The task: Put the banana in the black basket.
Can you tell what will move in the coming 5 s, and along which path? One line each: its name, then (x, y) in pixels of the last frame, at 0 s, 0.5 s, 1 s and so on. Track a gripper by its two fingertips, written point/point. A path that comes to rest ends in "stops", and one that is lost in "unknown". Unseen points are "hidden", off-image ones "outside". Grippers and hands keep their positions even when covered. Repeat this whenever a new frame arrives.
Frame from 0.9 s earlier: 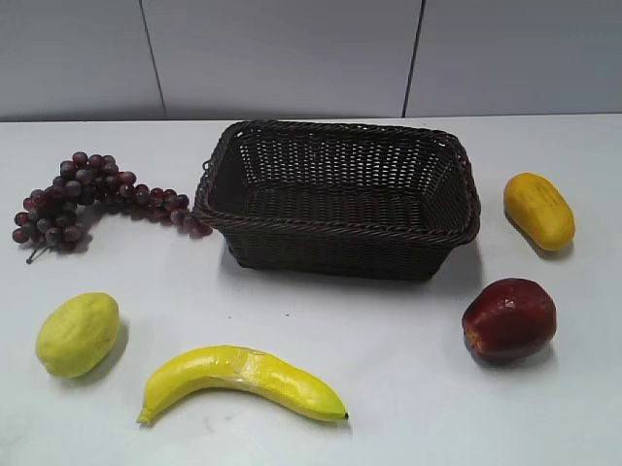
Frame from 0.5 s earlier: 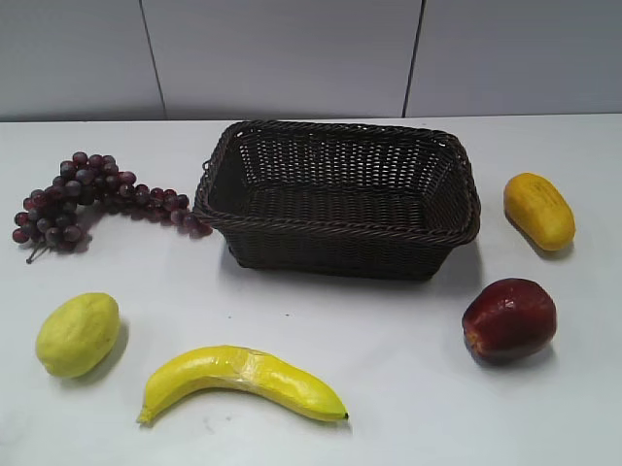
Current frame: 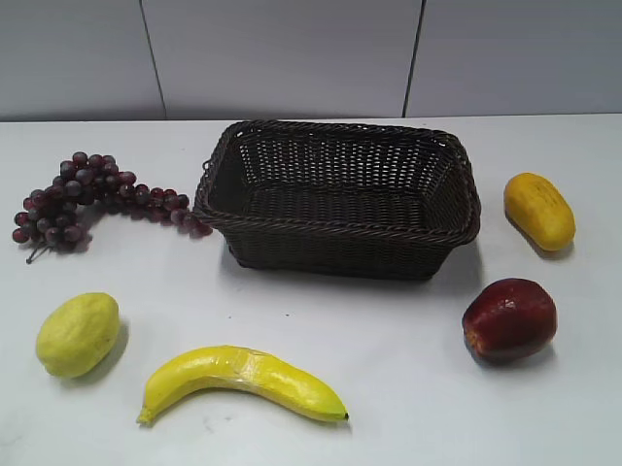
yellow banana: (242, 377) (242, 377) (242, 377) (242, 377) (242, 377) (242, 377) (242, 377) (248, 370) (263, 230) (322, 145) (345, 133)
robot's right gripper: outside outside outside (431, 286)/(474, 257) (240, 336)/(269, 284) (195, 392)/(216, 336) (215, 410)/(231, 361) (227, 392)/(238, 358) (220, 224)/(226, 192) (318, 153)/(326, 126) (330, 125)/(346, 103)

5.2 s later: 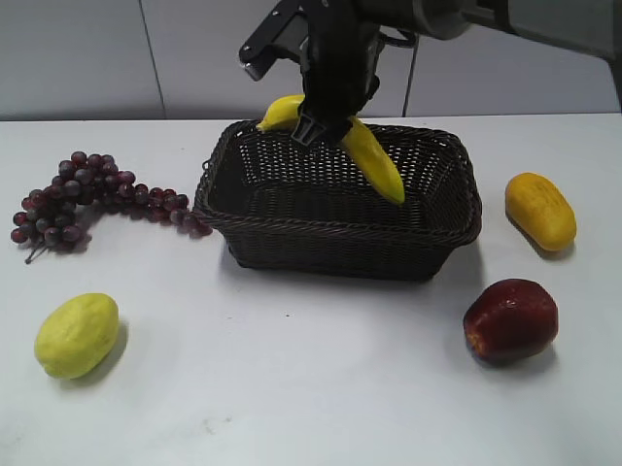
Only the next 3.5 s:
yellow banana: (342, 138) (340, 183) (337, 213) stops
robot's right gripper: (329, 137)/(345, 116) (325, 152)/(359, 115) (434, 121)/(482, 100) (558, 65)/(616, 57) outside outside outside outside

